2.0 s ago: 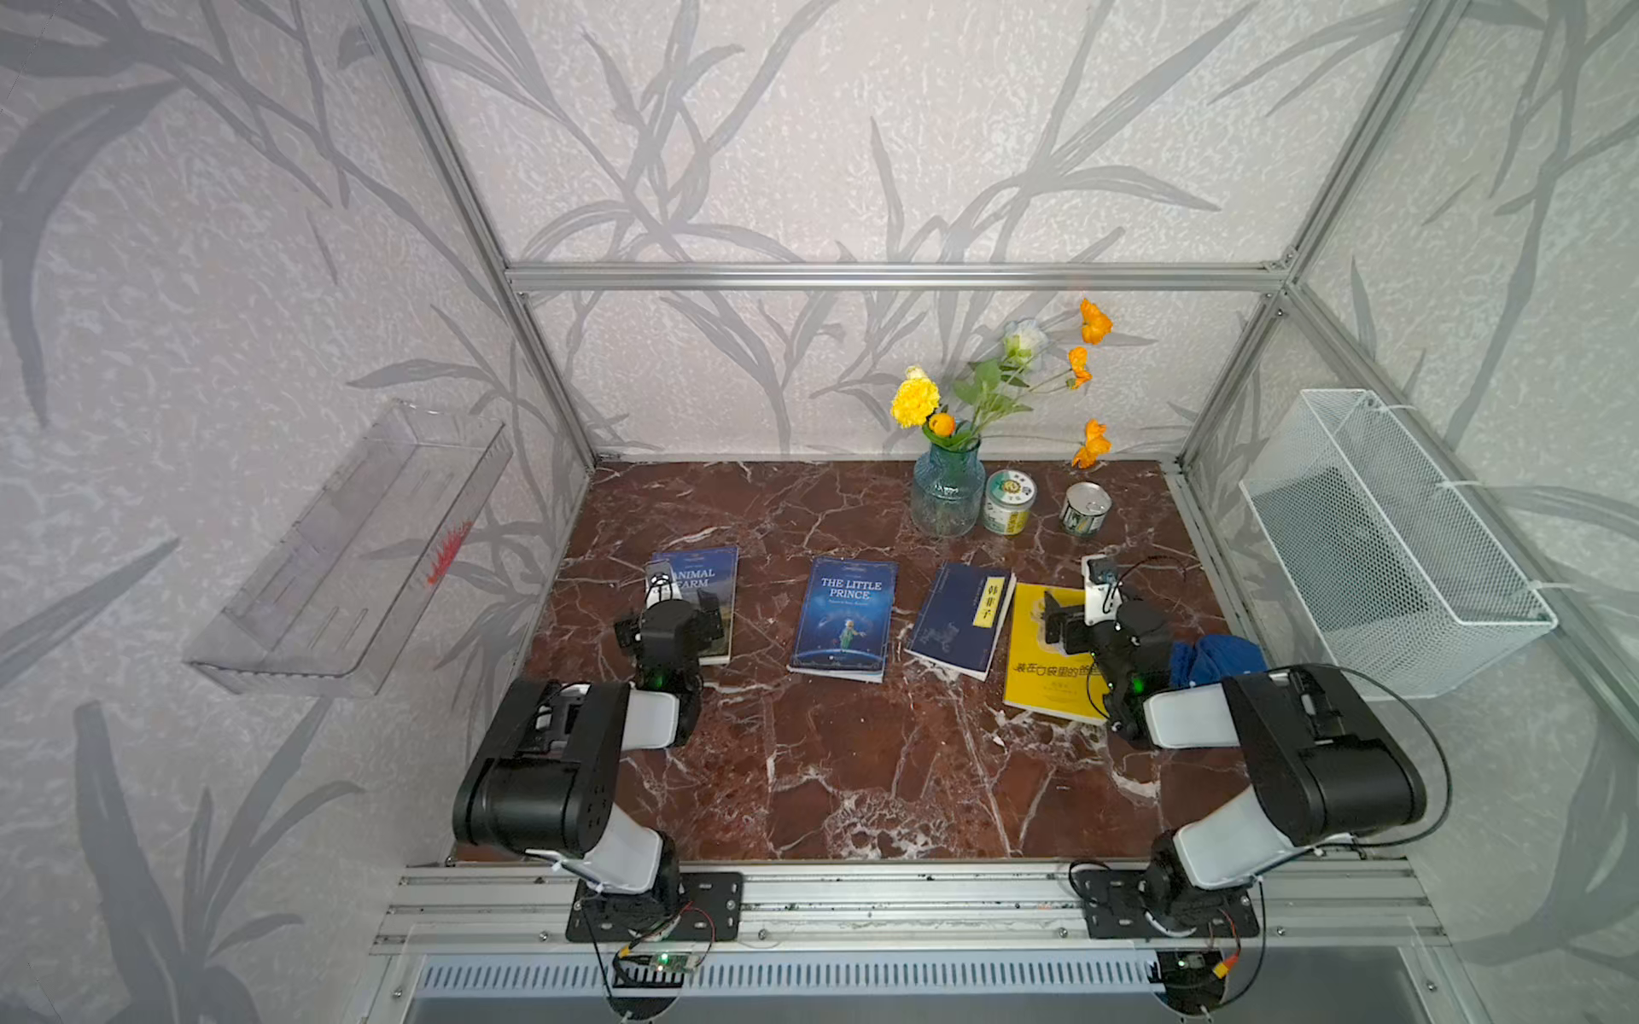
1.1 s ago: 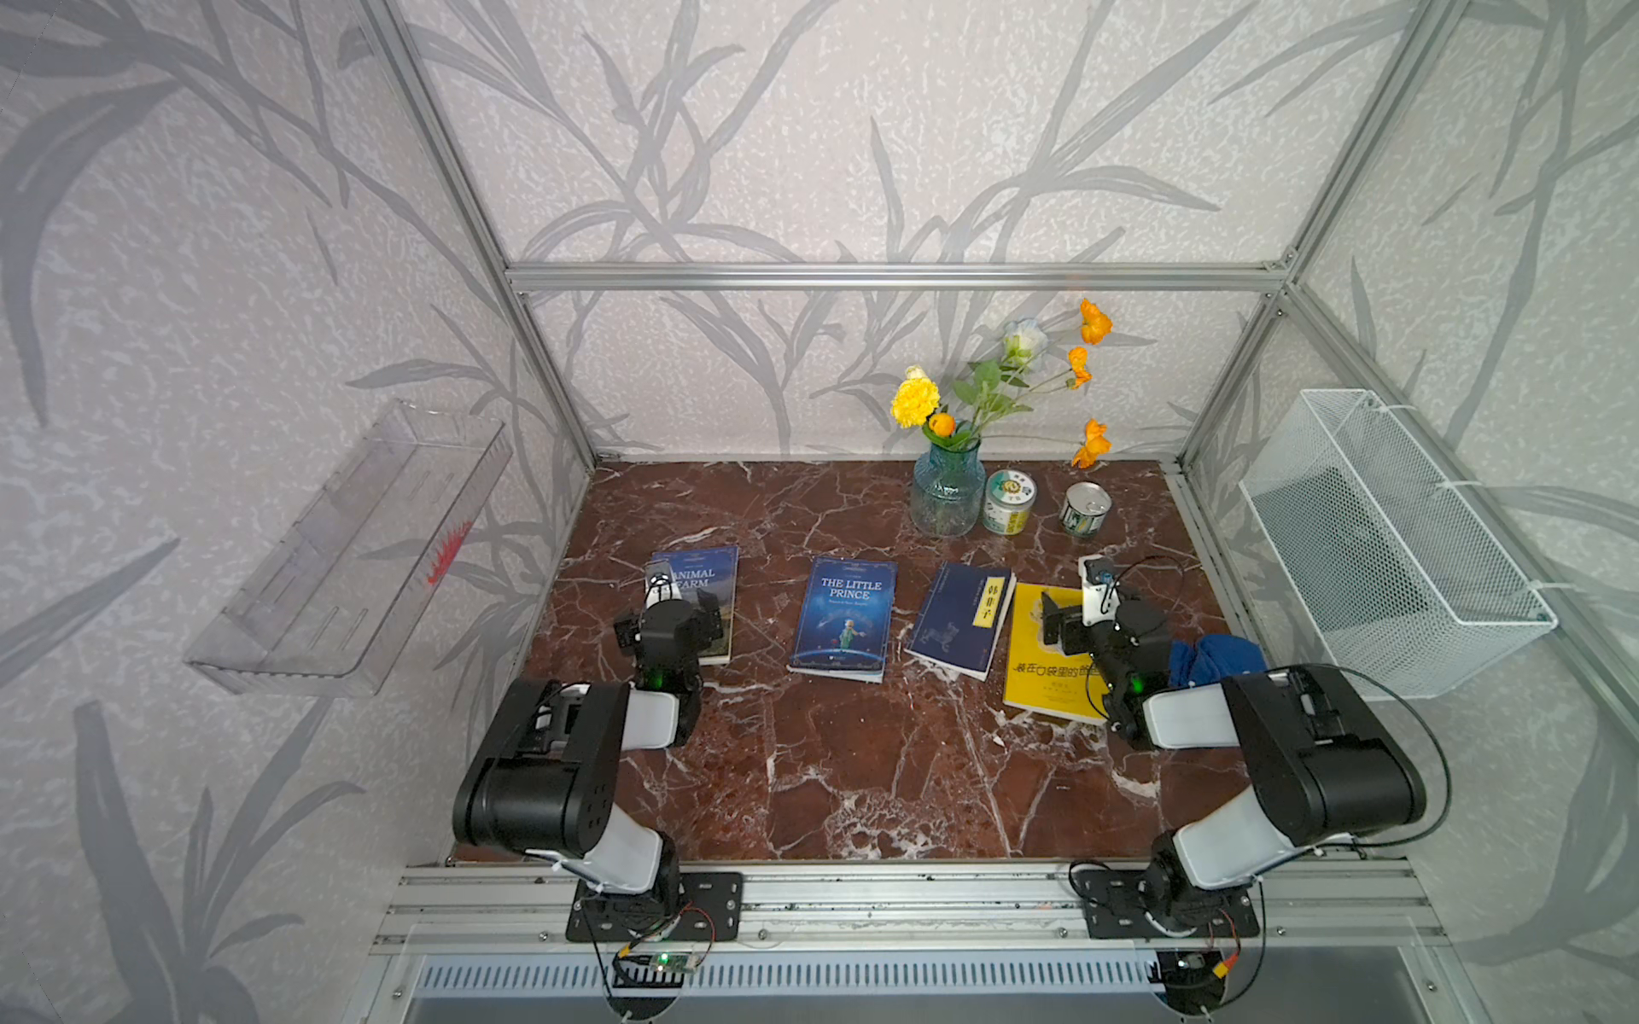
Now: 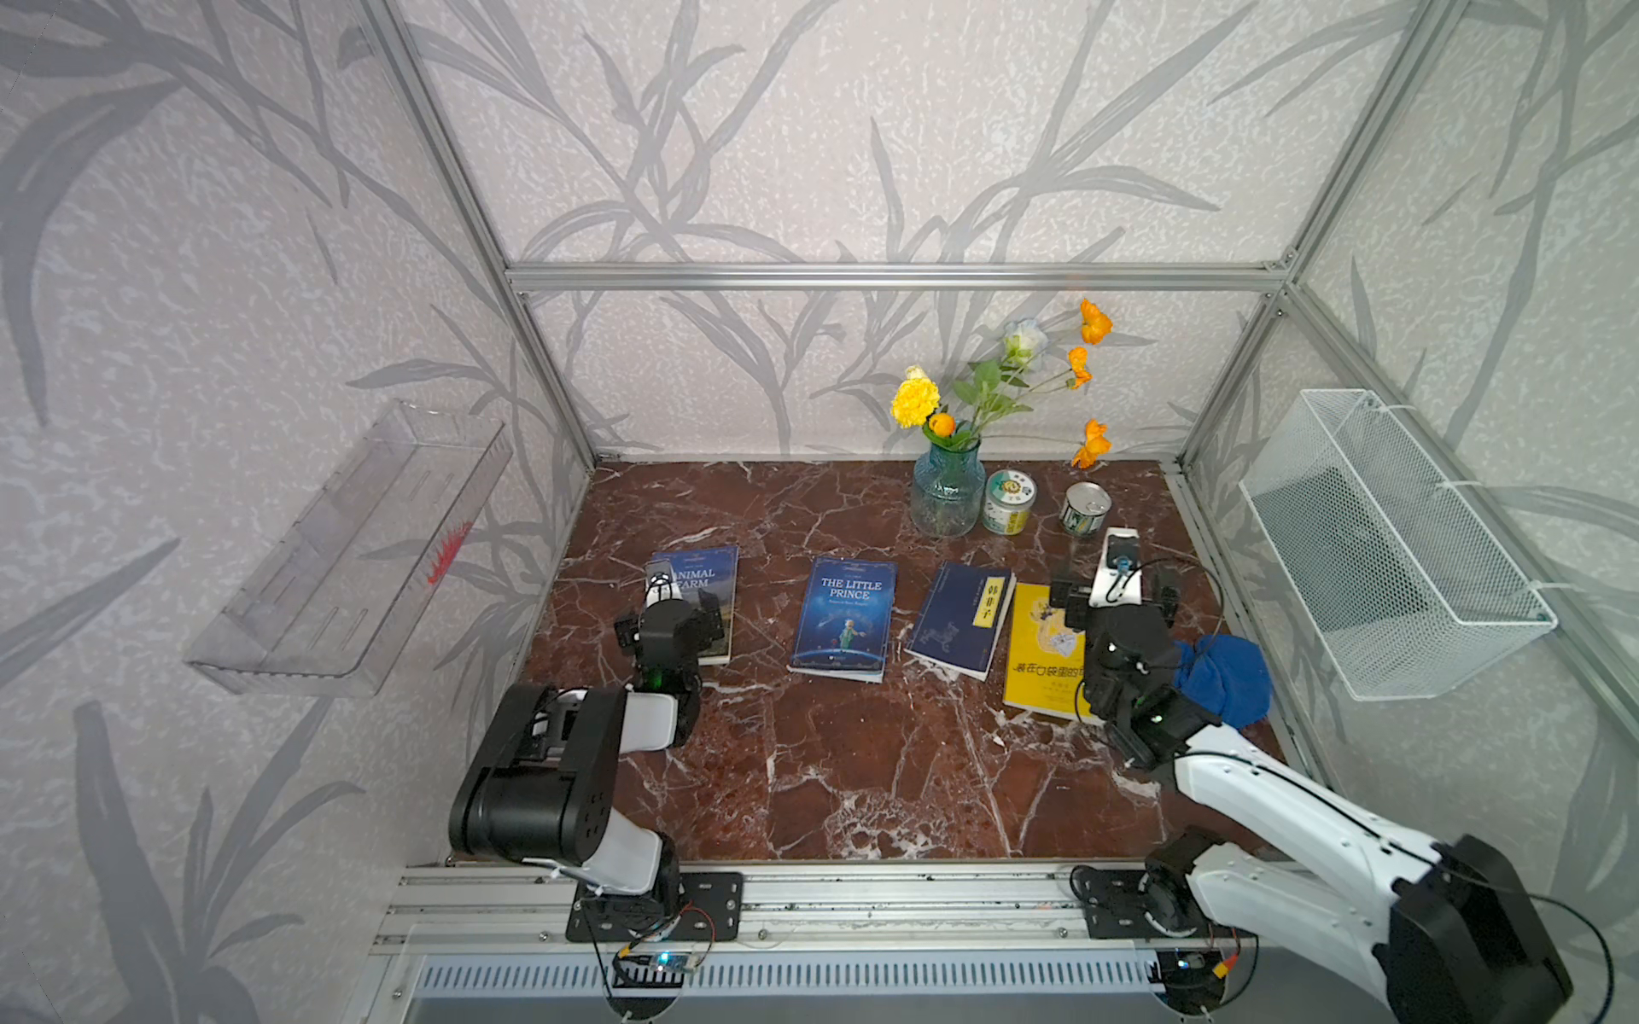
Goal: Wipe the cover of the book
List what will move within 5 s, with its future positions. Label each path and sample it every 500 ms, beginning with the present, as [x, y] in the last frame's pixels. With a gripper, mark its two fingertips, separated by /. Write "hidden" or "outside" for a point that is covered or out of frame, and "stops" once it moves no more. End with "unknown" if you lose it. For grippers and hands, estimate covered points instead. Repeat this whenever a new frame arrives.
blue cloth: [1211, 681] [1211, 681] [1204, 692] [1201, 692] [1166, 675] [1083, 591] [1007, 548] [1153, 577] [1110, 629] [1111, 671] [1103, 684]
robot's left gripper: [635, 607]/[698, 593] [654, 569]/[718, 560] [650, 599]/[711, 577] [632, 621]/[690, 588] [619, 651]/[671, 606] [627, 658]/[673, 612] [628, 666]/[674, 621] [720, 624]/[759, 593] [935, 618]/[977, 610] [1003, 650]/[1042, 652] [993, 659]/[1028, 665]
robot's right gripper: [1075, 549]/[1152, 558] [1126, 625]/[1194, 652] [1139, 661]/[1200, 697] [1139, 666]/[1188, 695] [1146, 666]/[1147, 667] [1043, 557]/[1045, 557] [1031, 518]/[1033, 518] [1164, 522]/[1166, 523] [1195, 561]/[1197, 562] [1135, 628]/[1139, 629] [1083, 662]/[1146, 692]

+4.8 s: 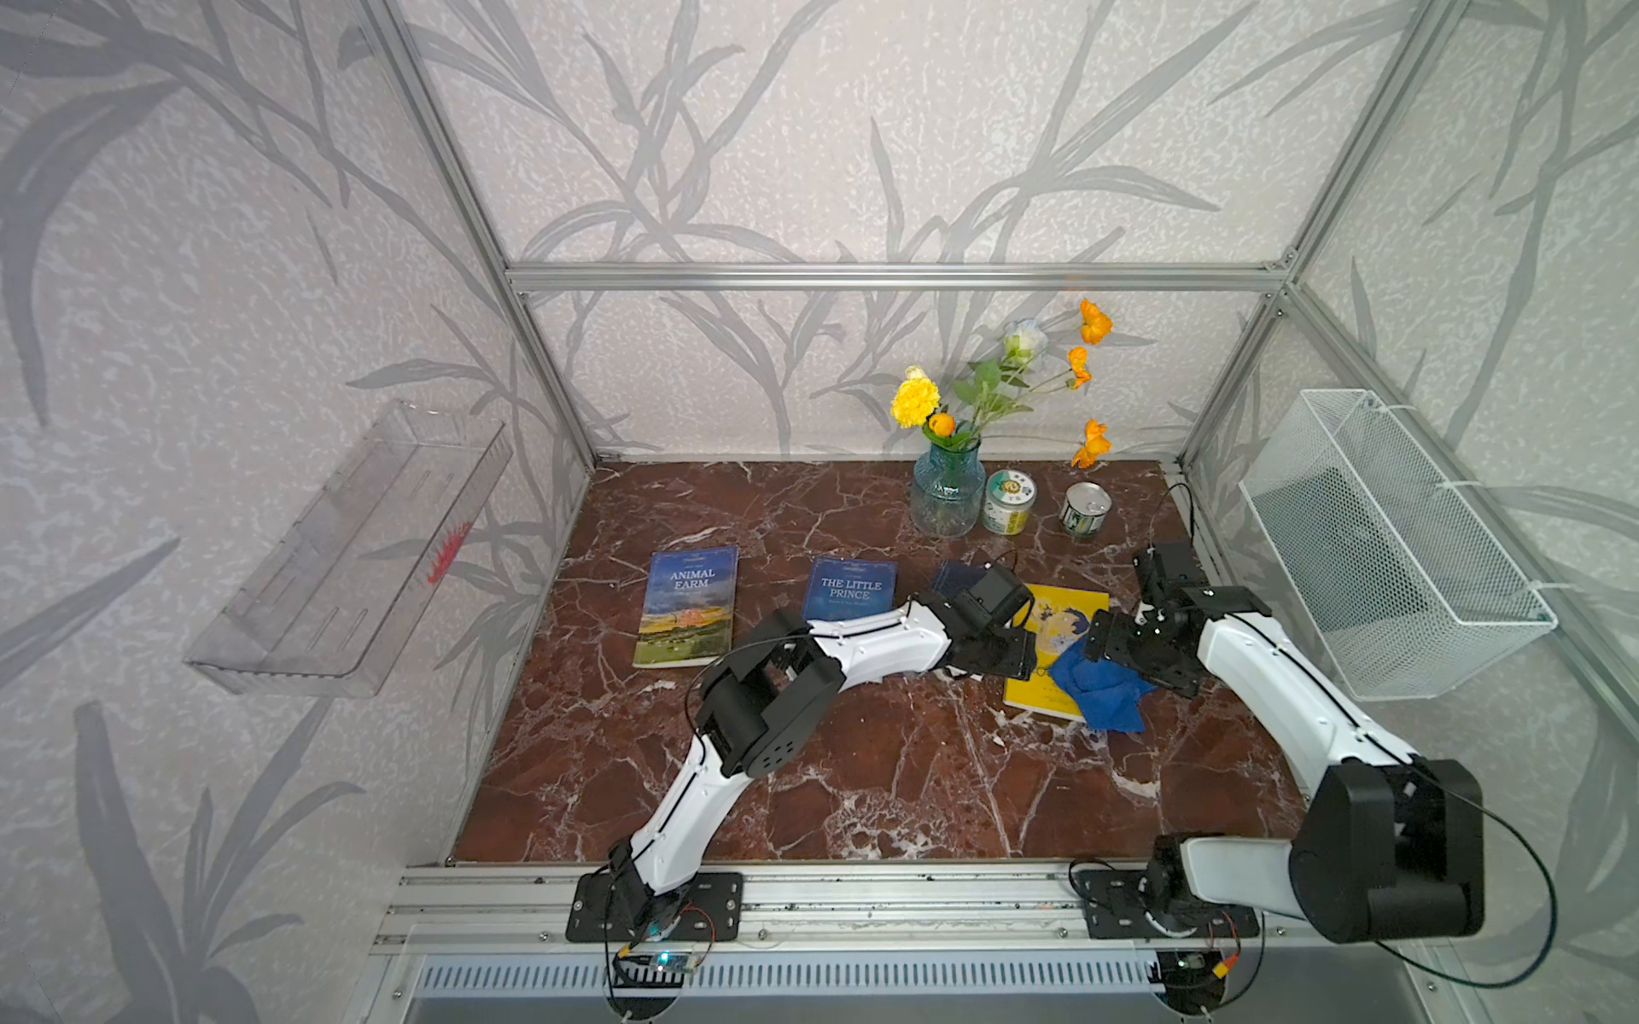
blue cloth: [1104, 684] [1101, 684] [1112, 638] [1107, 636] [1095, 657] [1099, 664] [1085, 654] [1064, 645] [1054, 635] stops
robot's right gripper: [1092, 651]/[1158, 678] [1100, 683]/[1117, 693] [1141, 628]/[1145, 630] [1105, 647]/[1109, 648] [1076, 671]/[1119, 688] [1092, 664]/[1104, 668] [1104, 619]/[1109, 621] [1062, 687]/[1067, 689] [1052, 617]/[1056, 619] [1049, 655]/[1054, 657] [1042, 614]/[1047, 615]

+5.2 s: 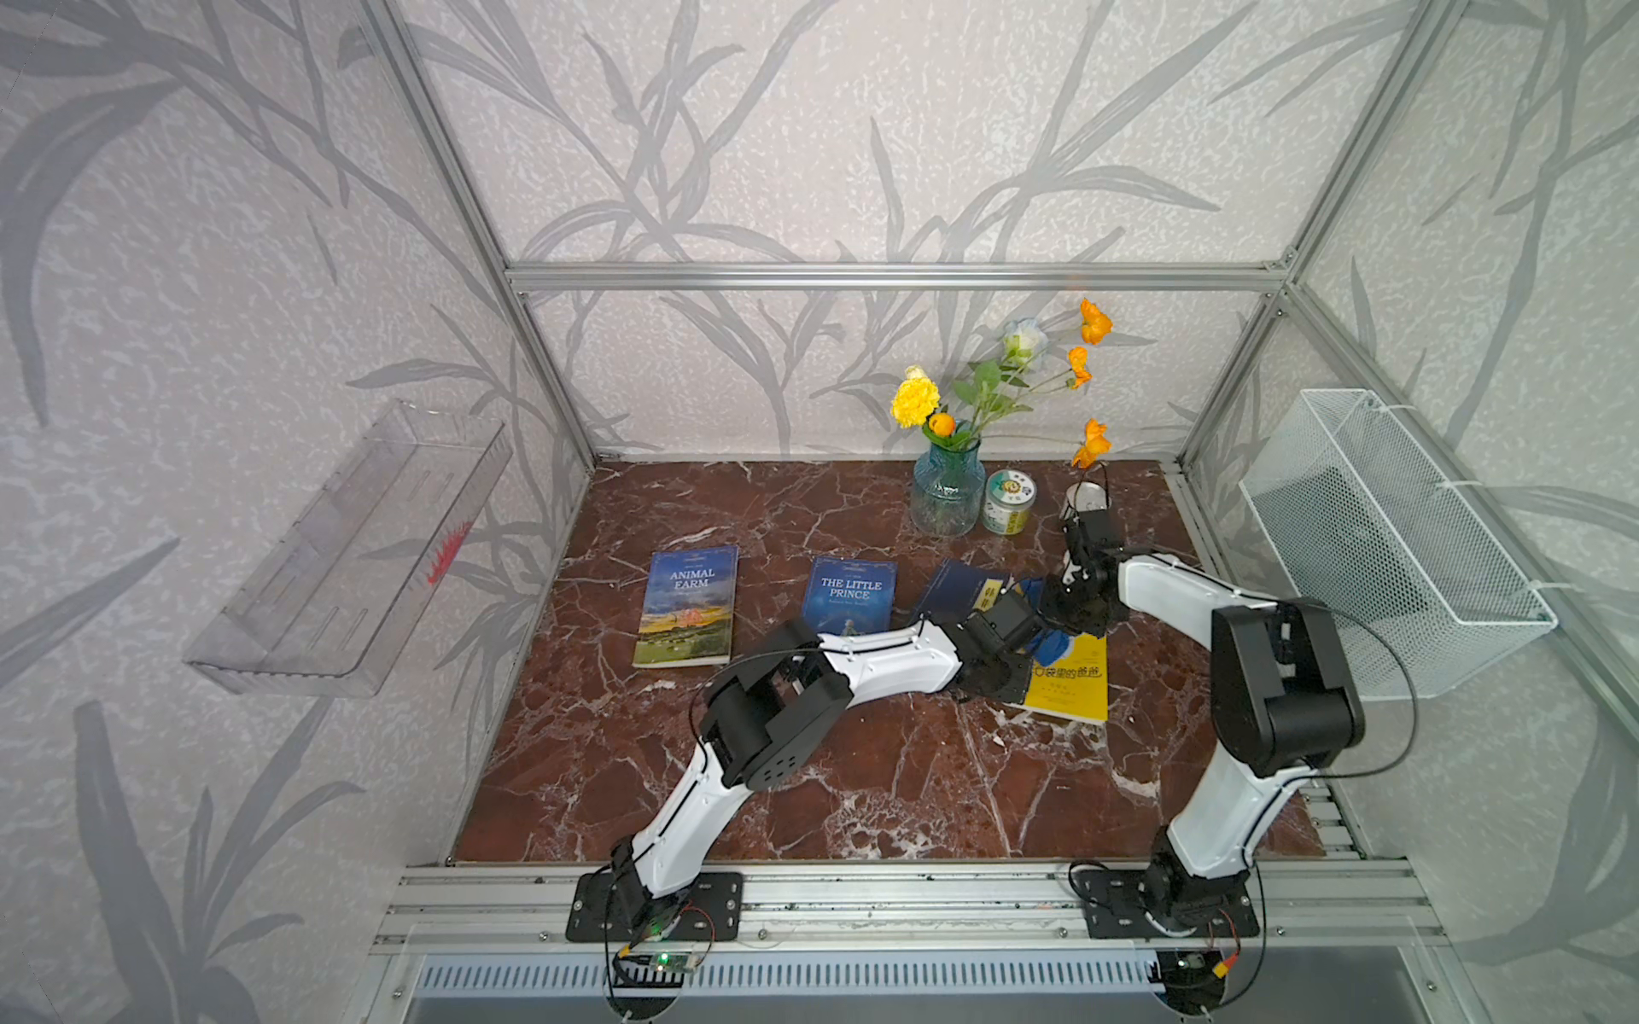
blue cloth: [1053, 627] [1058, 671] [1058, 643] [1063, 659] [1063, 630] [1059, 668] [1053, 654] [1060, 627] [1047, 645] [1081, 645] [1062, 651]
robot's right gripper: [1044, 625]/[1049, 627] [1054, 662]/[1059, 664] [1058, 629]/[1062, 630] [1065, 680]/[1070, 682] [1063, 623]/[1068, 624] [1060, 654]/[1065, 655] [1047, 648]/[1052, 650] [1058, 627]/[1062, 629] [1039, 636]/[1044, 637] [1084, 643]/[1088, 645] [1042, 642]/[1047, 643]

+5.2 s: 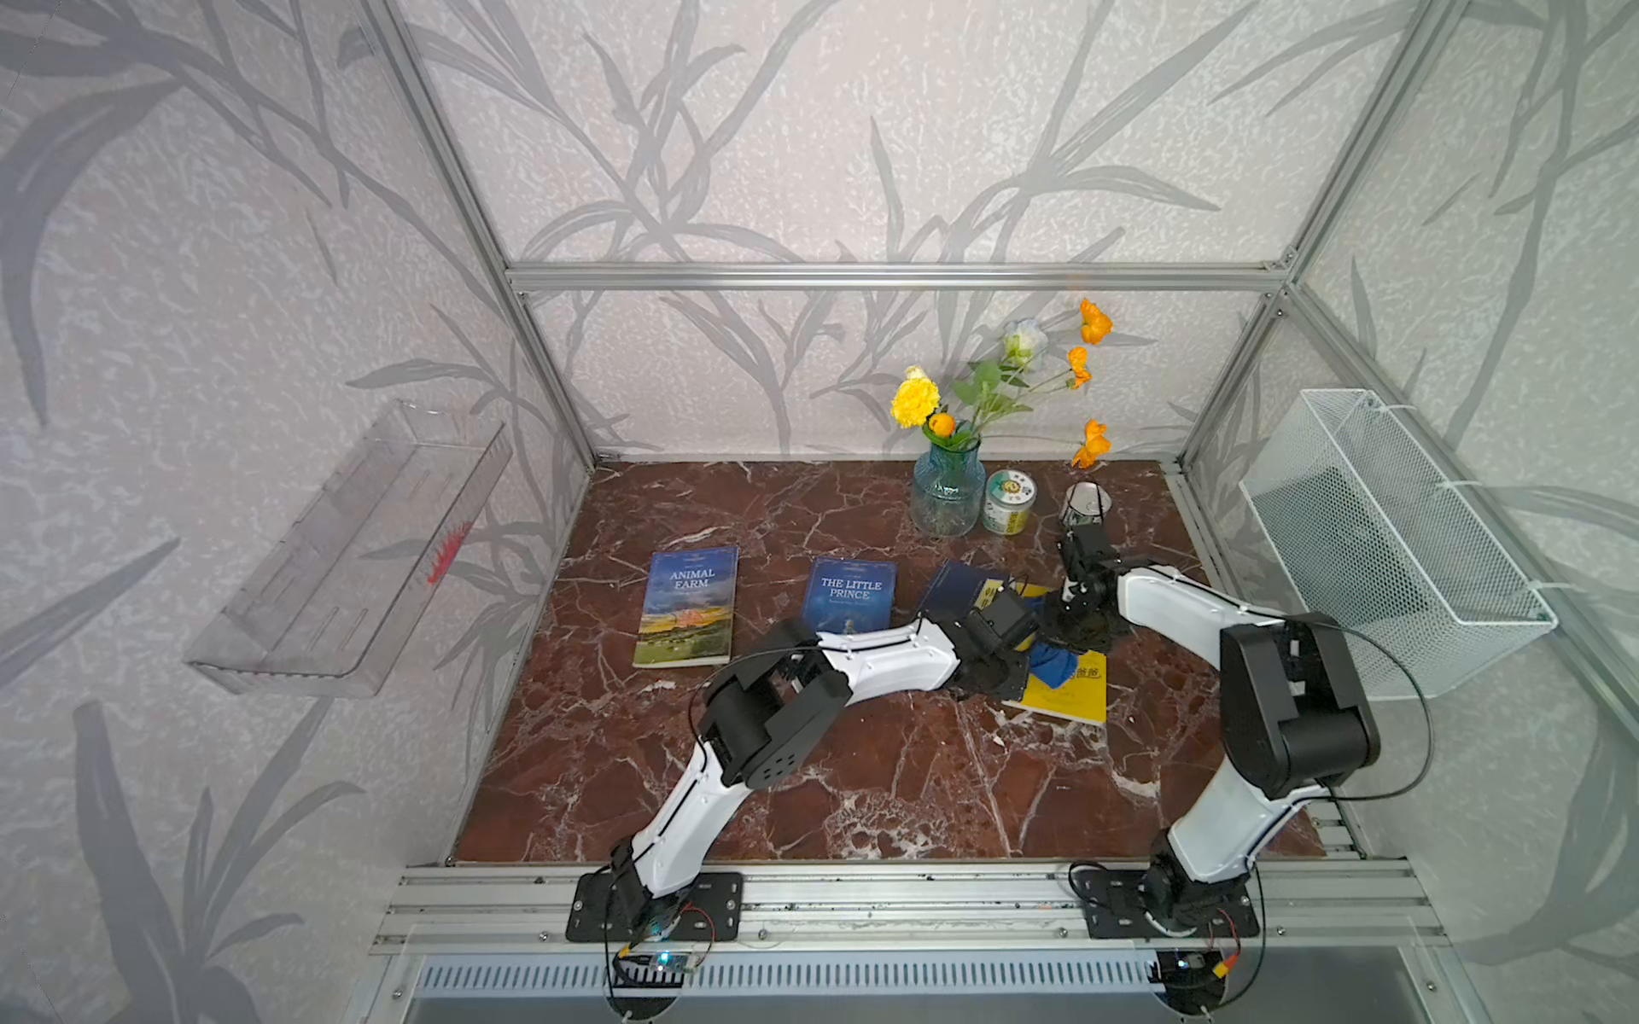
blue cloth: [1055, 653] [1077, 667] [1063, 686] [1060, 694] [1052, 676] [1069, 637] [1067, 651] [1059, 666] stops
robot's right gripper: [1054, 645]/[1059, 647] [1072, 665]/[1076, 667] [1071, 676]/[1076, 677] [1041, 687]/[1046, 688] [1055, 687]/[1060, 689] [1068, 638]/[1073, 639] [1064, 662]/[1069, 663] [1053, 645]/[1058, 646] [1041, 663]/[1046, 664] [1041, 644]/[1045, 646] [1050, 676]/[1055, 677]

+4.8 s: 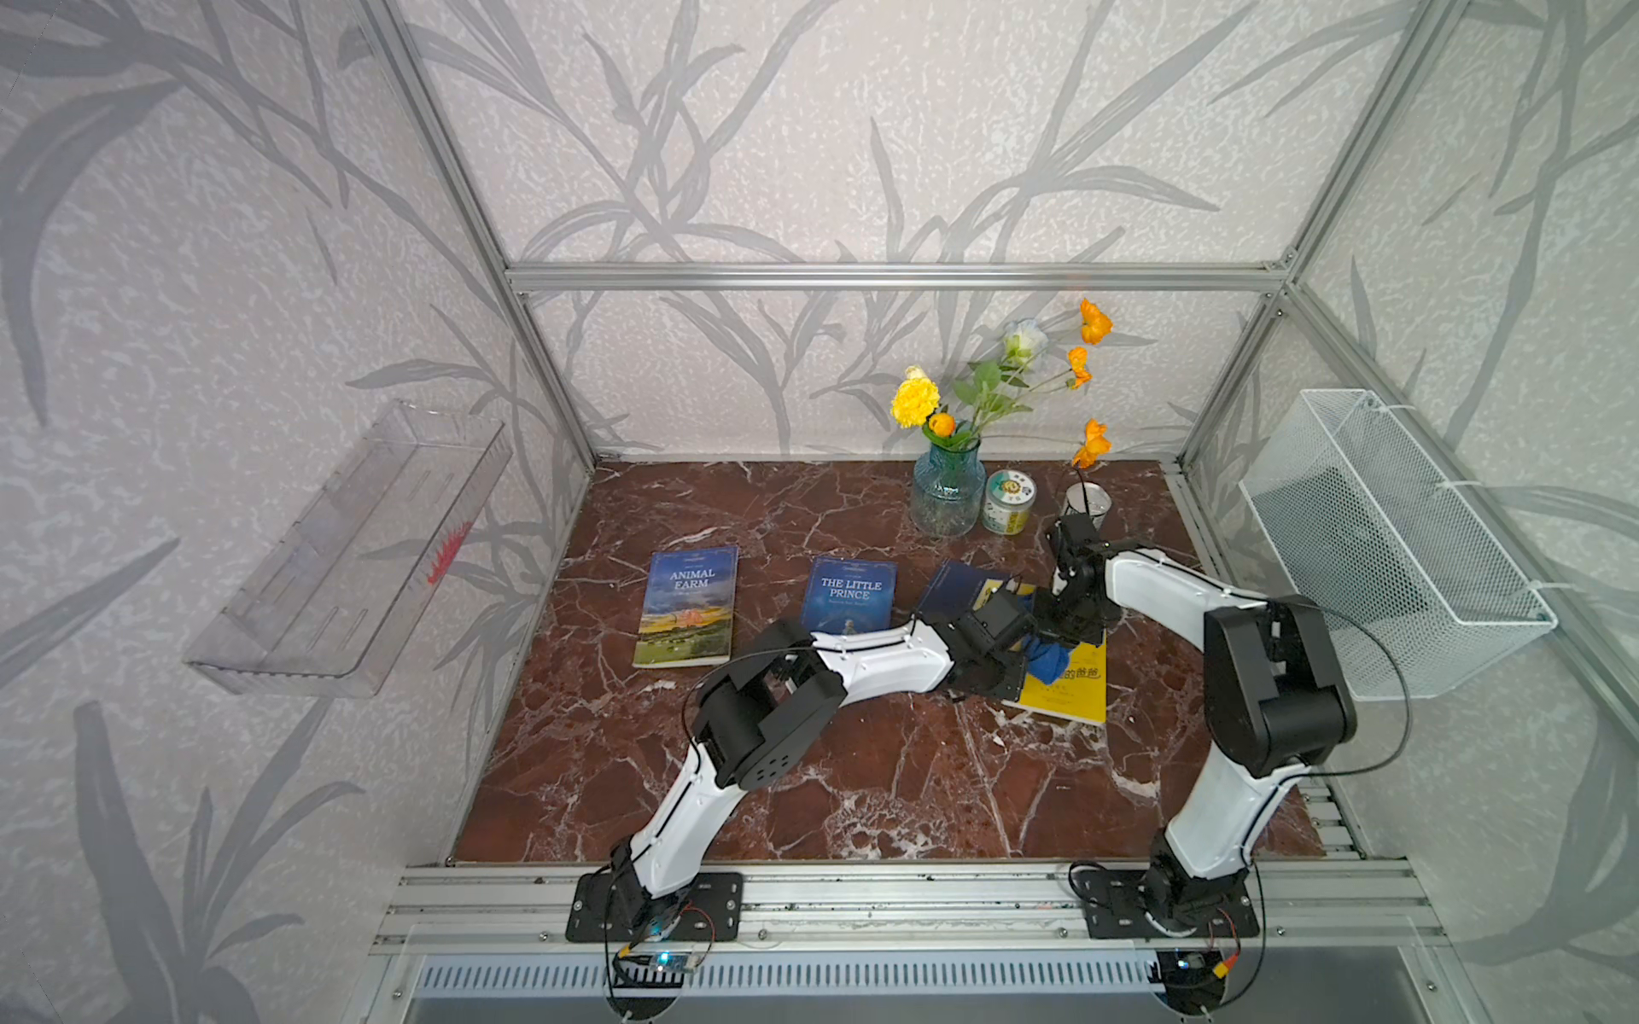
blue cloth: [1047, 648] [1065, 673] [1066, 645] [1045, 637] [1014, 655] [1014, 637] [988, 607] [973, 612] [971, 614] [976, 633] [981, 639]
robot's left gripper: [1007, 683]/[1008, 683] [1007, 683]/[1008, 683] [1004, 680]/[1005, 680] [961, 610]/[963, 610] [904, 594]/[924, 592] [905, 607]/[927, 606] [908, 637]/[922, 636] [926, 654]/[927, 654] stops
robot's right gripper: [1043, 644]/[1048, 646] [1064, 669]/[1069, 671] [1072, 644]/[1077, 645] [1033, 614]/[1038, 615] [1014, 648]/[1019, 649] [1015, 631]/[1020, 631] [992, 601]/[997, 602] [974, 600]/[979, 600] [973, 616]/[978, 616] stops

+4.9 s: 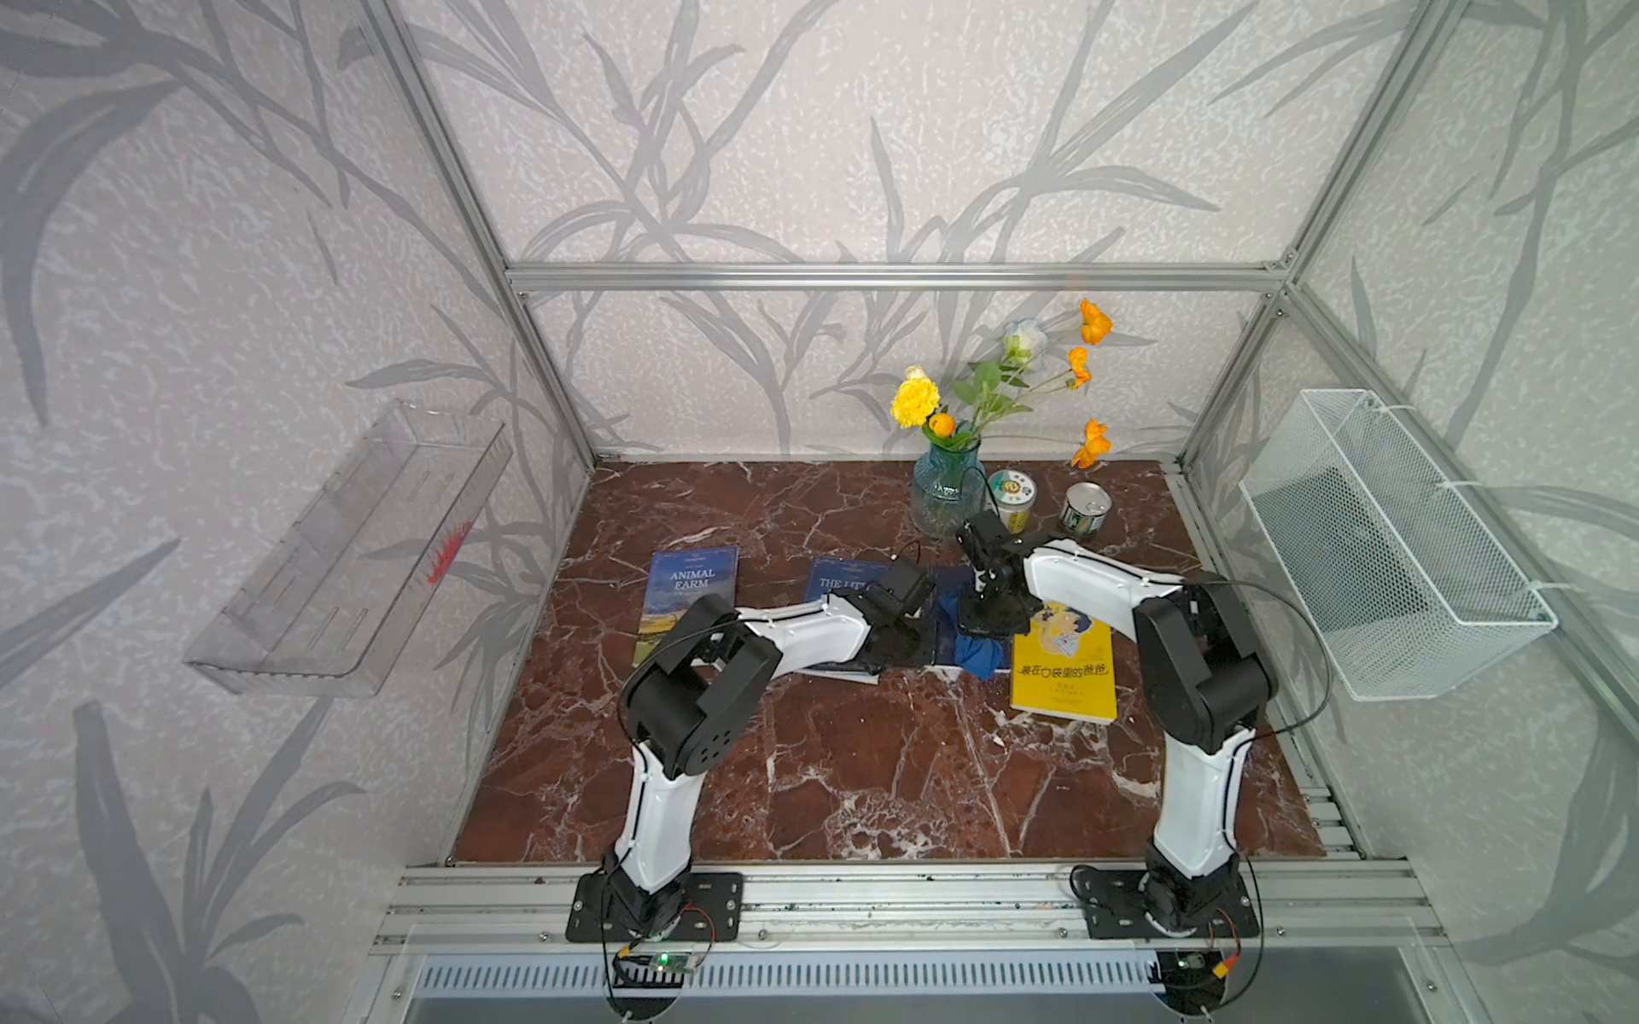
blue cloth: [981, 640] [981, 633] [981, 639] [981, 623] [978, 628] [971, 635] [967, 640] [960, 620] stops
navy book with yellow label: [971, 620] [971, 620] [971, 620] [971, 620] [968, 616] [961, 616] [954, 617] [947, 600] stops
robot's right gripper: [976, 633]/[980, 634] [978, 599]/[982, 600] [981, 637]/[985, 637] [982, 594]/[987, 595] [978, 637]/[983, 637] [966, 615]/[971, 616] [968, 635]/[973, 635] [955, 614]/[959, 614] [951, 627]/[956, 628] [958, 628]/[962, 629] [949, 606]/[954, 607]

